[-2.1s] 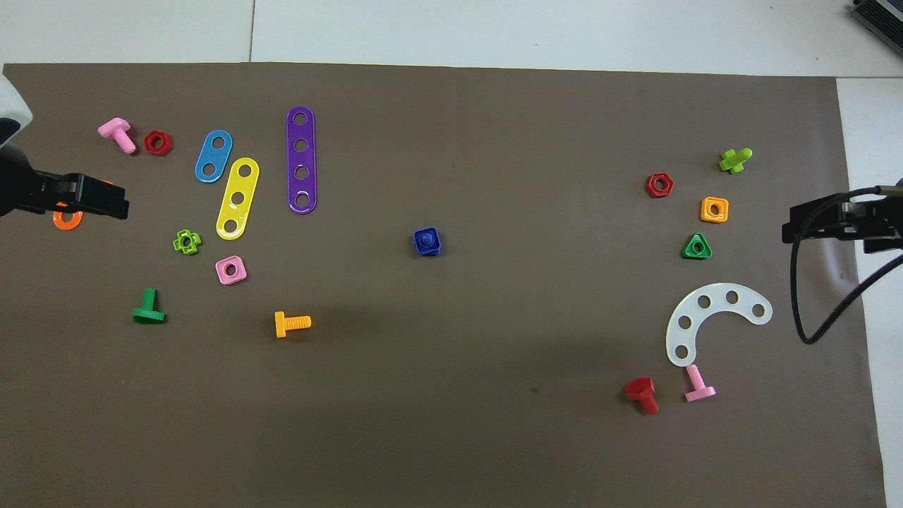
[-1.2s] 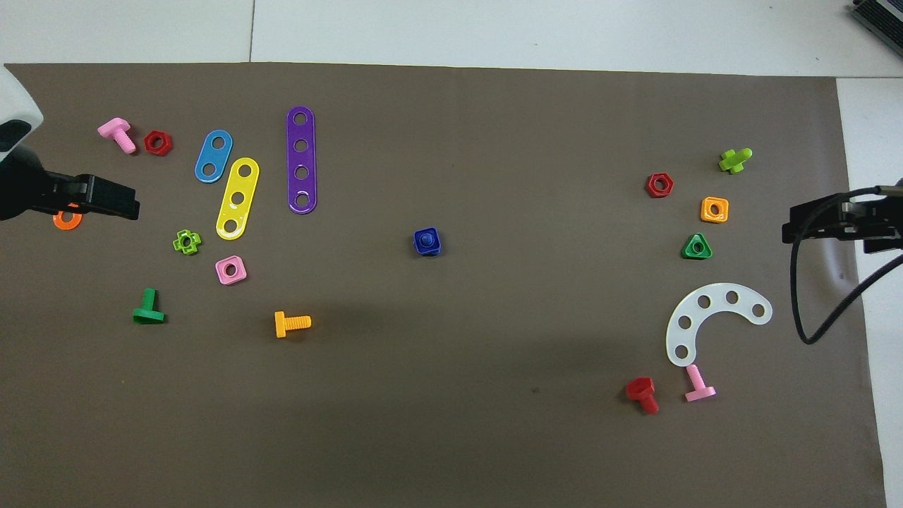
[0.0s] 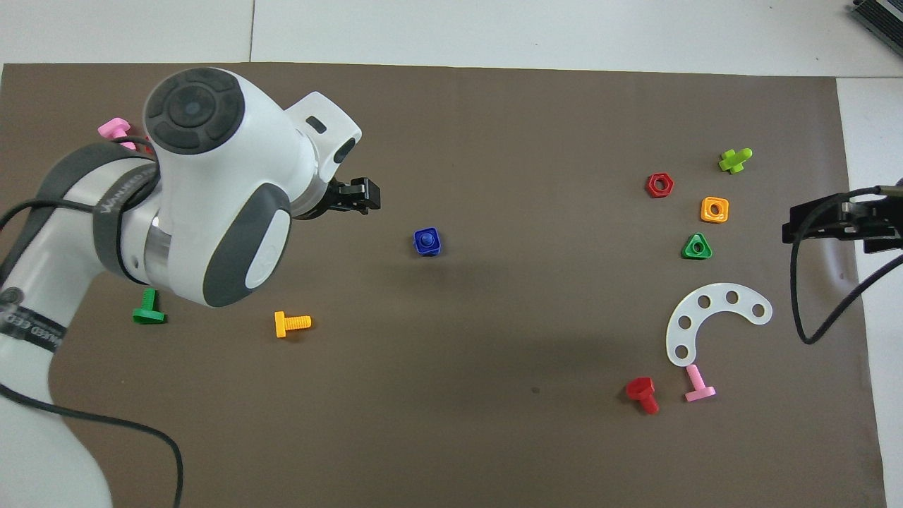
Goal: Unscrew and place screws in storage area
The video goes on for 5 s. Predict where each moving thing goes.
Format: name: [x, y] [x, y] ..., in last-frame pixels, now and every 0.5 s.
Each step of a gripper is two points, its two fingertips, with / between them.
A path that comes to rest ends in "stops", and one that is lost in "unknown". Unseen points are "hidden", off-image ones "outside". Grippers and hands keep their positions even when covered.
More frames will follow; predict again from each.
robot's left gripper: [366, 207]/[307, 211] [430, 221]/[379, 225] [445, 226]/[398, 228] [448, 235]/[405, 237] [450, 241]/[409, 241] [448, 243]/[411, 244] [449, 244]/[414, 245] [446, 245]/[416, 245] [442, 245]/[418, 246] [441, 244]/[416, 244] [443, 233]/[417, 234]

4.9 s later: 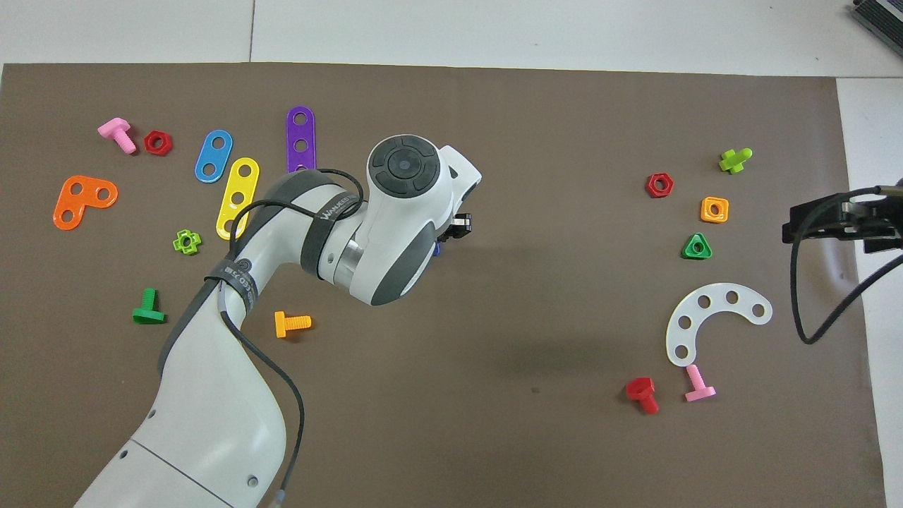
blue square nut: [439, 233] [371, 203] [293, 199] [283, 230] [282, 240] stops
robot's left gripper: [443, 237]/[418, 237] [395, 206]/[370, 207] [304, 206]/[278, 204] [290, 239]/[266, 236] [294, 229]/[245, 223] [195, 209]/[134, 210] [121, 244]/[51, 246] [99, 266]/[21, 265] [97, 258]/[17, 256] [94, 252]/[14, 250] [88, 252]/[8, 251]
robot's right gripper: [864, 244]/[787, 235] [864, 244]/[787, 235] [864, 244]/[787, 235] [864, 244]/[787, 235] [864, 244]/[787, 235] [864, 244]/[787, 235] [864, 244]/[787, 235] [862, 245]/[786, 235] [739, 218]/[668, 209] [497, 223]/[441, 213] [454, 232]/[407, 234]

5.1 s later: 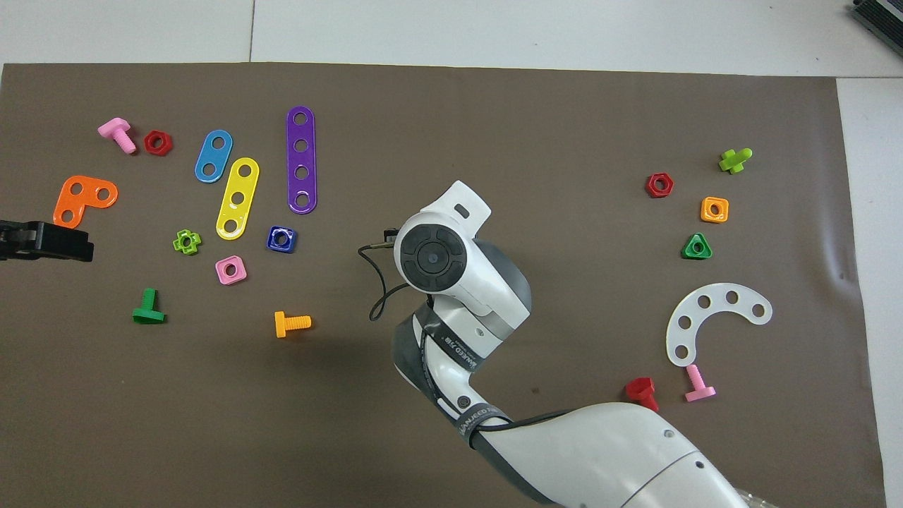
blue triangular-head screw: hidden hidden hidden hidden hidden [632, 200] [666, 242] stops
robot's right gripper: [453, 231]/[410, 233] [447, 234]/[417, 236] [442, 236]/[419, 238] [435, 238]/[425, 239] [457, 212]/[446, 212] [626, 189]/[616, 188] [670, 238]/[660, 236] [673, 241]/[664, 240] [677, 236]/[656, 232] [772, 214]/[709, 201] [880, 250]/[798, 233]

